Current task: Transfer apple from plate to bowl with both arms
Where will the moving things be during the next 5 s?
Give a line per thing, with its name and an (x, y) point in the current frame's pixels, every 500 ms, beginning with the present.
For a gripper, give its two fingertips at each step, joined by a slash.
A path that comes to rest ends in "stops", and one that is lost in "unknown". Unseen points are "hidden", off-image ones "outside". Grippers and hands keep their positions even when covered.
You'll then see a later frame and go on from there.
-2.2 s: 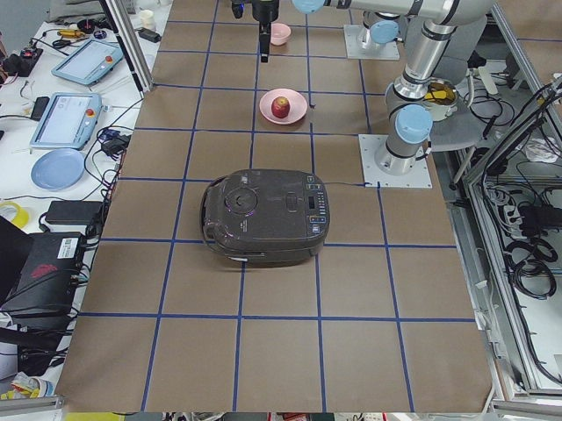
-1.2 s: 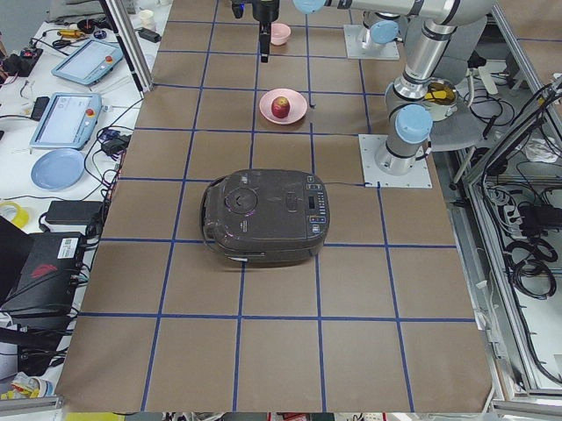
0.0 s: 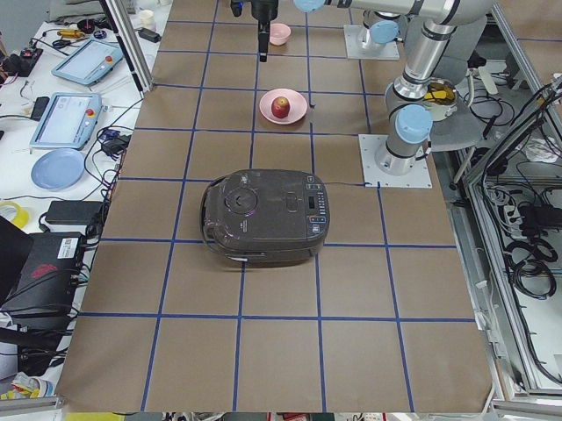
red apple: (280, 107) (280, 107) (280, 107) (280, 107) (280, 107) (280, 107) (280, 107) (278, 104) (274, 99) (270, 93) (265, 83)
robot's left gripper: (263, 63)/(263, 46) (259, 64)/(260, 47) (258, 72)/(258, 56) (267, 88)/(267, 74) (275, 104)/(276, 89) (278, 110)/(279, 95) (279, 113)/(280, 99) (281, 115)/(281, 102) (280, 113)/(280, 101) (271, 103)/(270, 91) (263, 88)/(260, 75)
robot's right gripper: outside outside outside outside outside (266, 8)/outside (269, 28)/(270, 20) (275, 36)/(275, 29) (277, 37)/(278, 33) (276, 32)/(276, 32) (273, 35)/(273, 34)

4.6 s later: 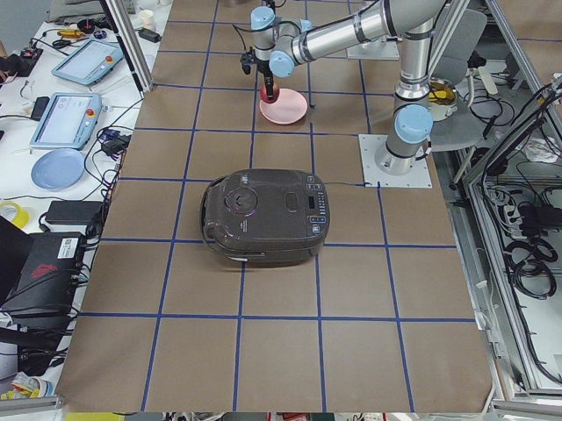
red apple: (270, 93) (265, 81) (260, 70) (263, 64) (269, 60) (274, 56) (274, 59) stops
robot's left gripper: (270, 101)/(269, 89) (263, 87)/(260, 74) (262, 76)/(258, 64) (264, 73)/(259, 61) (274, 67)/(268, 56) (279, 62)/(271, 51) (280, 65)/(272, 54) (279, 63)/(271, 49) (279, 51)/(273, 37) (295, 38)/(291, 23) (287, 49)/(288, 34)
robot's right gripper: (275, 31)/(275, 31) (273, 36)/(274, 36) (281, 54)/(281, 54) (276, 57)/(278, 54) (264, 36)/(269, 27) (259, 6)/outside outside outside outside outside outside

